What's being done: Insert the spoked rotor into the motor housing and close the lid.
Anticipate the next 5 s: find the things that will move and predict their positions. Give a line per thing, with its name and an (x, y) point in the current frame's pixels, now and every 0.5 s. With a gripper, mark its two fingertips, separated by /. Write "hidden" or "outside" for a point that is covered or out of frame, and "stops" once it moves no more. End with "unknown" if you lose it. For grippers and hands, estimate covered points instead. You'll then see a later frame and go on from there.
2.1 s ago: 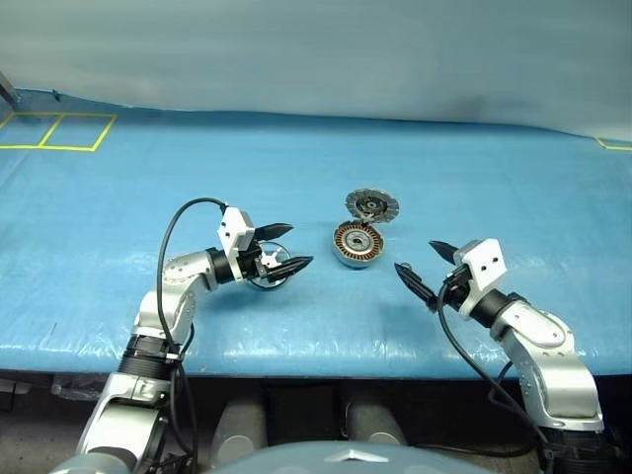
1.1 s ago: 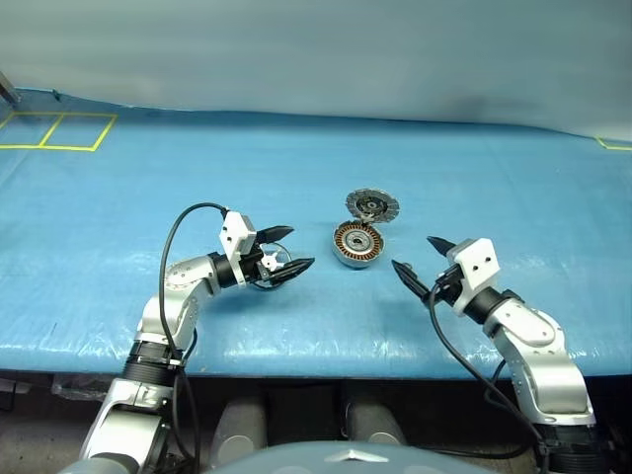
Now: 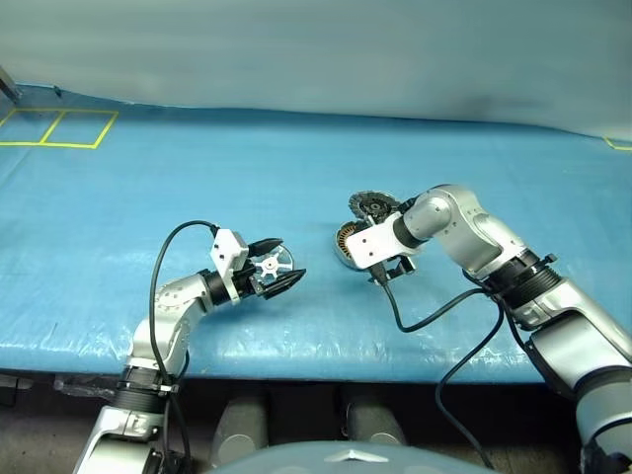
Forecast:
round motor housing: (357, 245) (357, 245) (357, 245) (357, 245) (358, 245) (356, 251) (338, 273) (331, 277) (325, 281) stops
round metal lid: (374, 206) (372, 204) (372, 204) (372, 204) (373, 205) (371, 212) (355, 234) (346, 237) (336, 239) stops
left gripper: (282, 240)/(306, 270) (280, 240)/(304, 270) (280, 240)/(304, 270) (281, 239)/(305, 270) (280, 239)/(304, 269) (274, 239)/(297, 269) (263, 240)/(286, 269) (263, 240)/(287, 269) (264, 240)/(287, 269) (275, 245)/(295, 277) (289, 251)/(304, 286)
right gripper: (370, 279)/(368, 225) (370, 276)/(368, 223) (373, 272)/(373, 221) (371, 272)/(373, 223) (372, 272)/(374, 226) (365, 272)/(368, 236) (348, 296)/(351, 256) (339, 299)/(336, 262) (331, 302)/(322, 268) (354, 293)/(358, 264) (378, 282)/(398, 266)

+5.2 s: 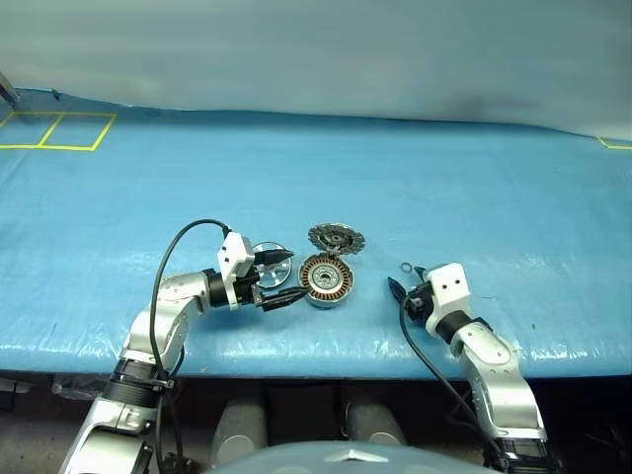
small ring washer: (406, 267) (404, 267) (404, 266) (377, 268) (333, 266) (325, 271) (321, 273) stops
right gripper: (388, 277)/(415, 267) (392, 270)/(420, 263) (397, 265)/(411, 262) (371, 269)/(381, 263) (328, 271)/(337, 260) (320, 276)/(329, 266) (315, 277)/(325, 267) (316, 277)/(325, 267) (316, 277)/(325, 267) (312, 282)/(332, 262) (309, 280)/(328, 260)

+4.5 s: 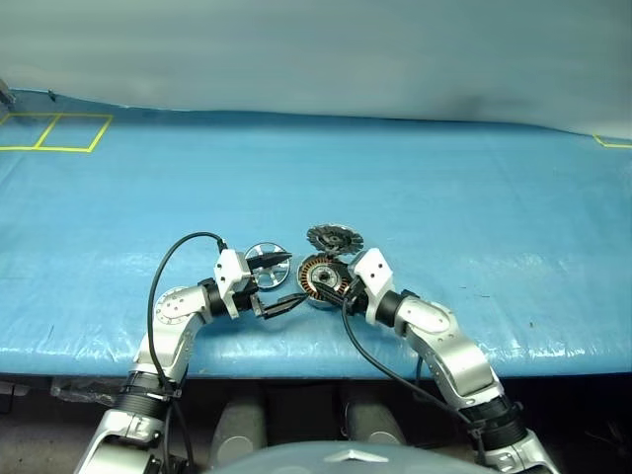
left gripper: (292, 255)/(309, 294) (292, 253)/(308, 294) (291, 253)/(307, 293) (289, 253)/(306, 293) (288, 253)/(305, 292) (288, 253)/(305, 291) (288, 253)/(305, 291) (288, 253)/(305, 291) (285, 248)/(302, 286) (278, 239)/(292, 272) (270, 244)/(275, 274)
right gripper: (312, 282)/(332, 262) (309, 280)/(328, 260) (314, 276)/(324, 264) (319, 272)/(323, 266) (320, 271)/(323, 266) (321, 271)/(325, 266) (323, 272)/(326, 267) (323, 273)/(327, 268) (321, 265)/(325, 261) (323, 269)/(327, 266) (323, 276)/(327, 274)

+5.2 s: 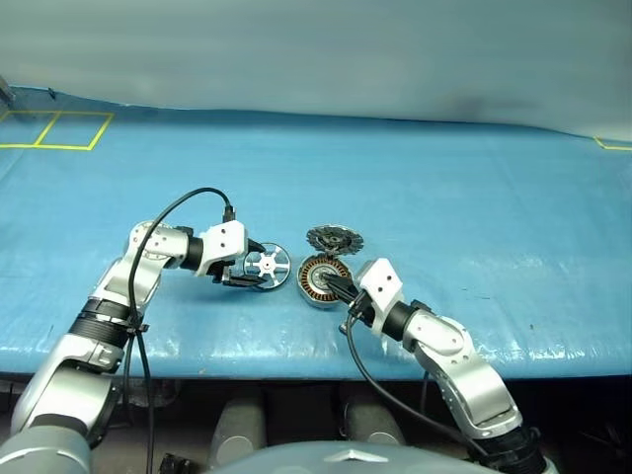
spoked rotor: (268, 266) (264, 266) (267, 264) (279, 255) (295, 251) (309, 263) (319, 264) (316, 268) (325, 261) (324, 265) (324, 267)
left gripper: (266, 250)/(268, 280) (268, 250)/(269, 282) (267, 251)/(268, 271) (277, 243)/(278, 262) (291, 240)/(292, 259) (307, 251)/(304, 269) (316, 252)/(312, 270) (313, 255)/(309, 274) (322, 248)/(318, 267) (322, 253)/(318, 271) (321, 255)/(317, 273)
right gripper: (322, 276)/(326, 274) (323, 276)/(327, 274) (325, 276)/(329, 274) (346, 281)/(349, 278) (362, 287)/(365, 284) (364, 291)/(367, 288) stops

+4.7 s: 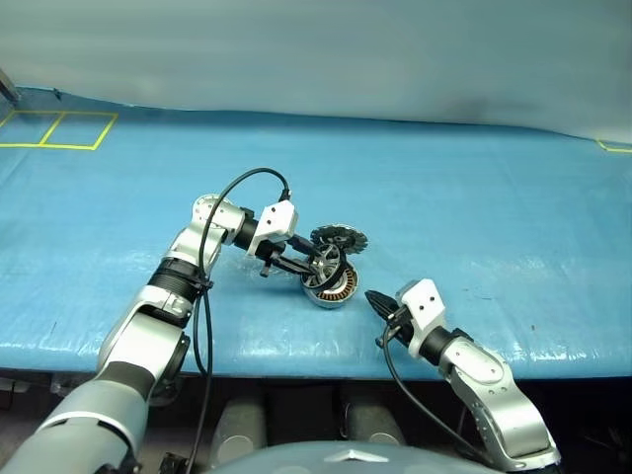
round metal lid: (340, 239) (340, 240) (341, 240) (341, 241) (340, 241) (342, 242) (341, 241) (339, 240) (338, 241) (336, 247) (331, 261)
left gripper: (321, 255)/(317, 273) (321, 255)/(317, 273) (322, 255)/(317, 273) (322, 255)/(317, 273) (324, 254)/(317, 278) (328, 248)/(317, 280) (320, 249)/(312, 281) (304, 257)/(304, 288) (297, 257)/(302, 287) (294, 254)/(301, 283) (292, 251)/(300, 280)
right gripper: (364, 293)/(367, 290) (362, 296)/(365, 293) (359, 298)/(362, 295) (357, 300)/(360, 297) (358, 301)/(361, 298) (361, 300)/(364, 297) (367, 282)/(370, 279) (379, 240)/(382, 237) (351, 216)/(354, 213) (323, 220)/(326, 216) (314, 240)/(317, 237)

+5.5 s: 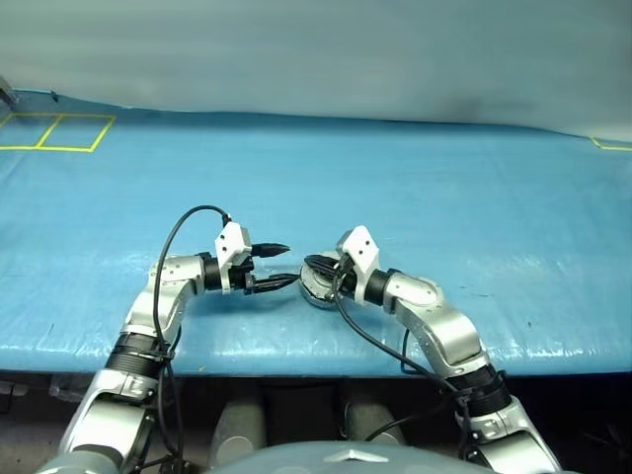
left gripper: (290, 248)/(299, 276) (296, 253)/(302, 283) (299, 257)/(305, 288) (298, 258)/(305, 289) (294, 257)/(301, 287) (292, 257)/(299, 284) (296, 258)/(300, 276) (301, 259)/(302, 268) (304, 260)/(304, 263) (306, 263)/(306, 266) (308, 265)/(308, 268)
right gripper: (304, 260)/(307, 257) (319, 258)/(327, 252) (317, 270)/(335, 254) (312, 279)/(337, 255) (310, 275)/(334, 254) (308, 272)/(332, 253) (307, 272)/(331, 253) (306, 273)/(330, 253) (305, 274)/(330, 253) (303, 278)/(332, 253) (302, 280)/(333, 254)

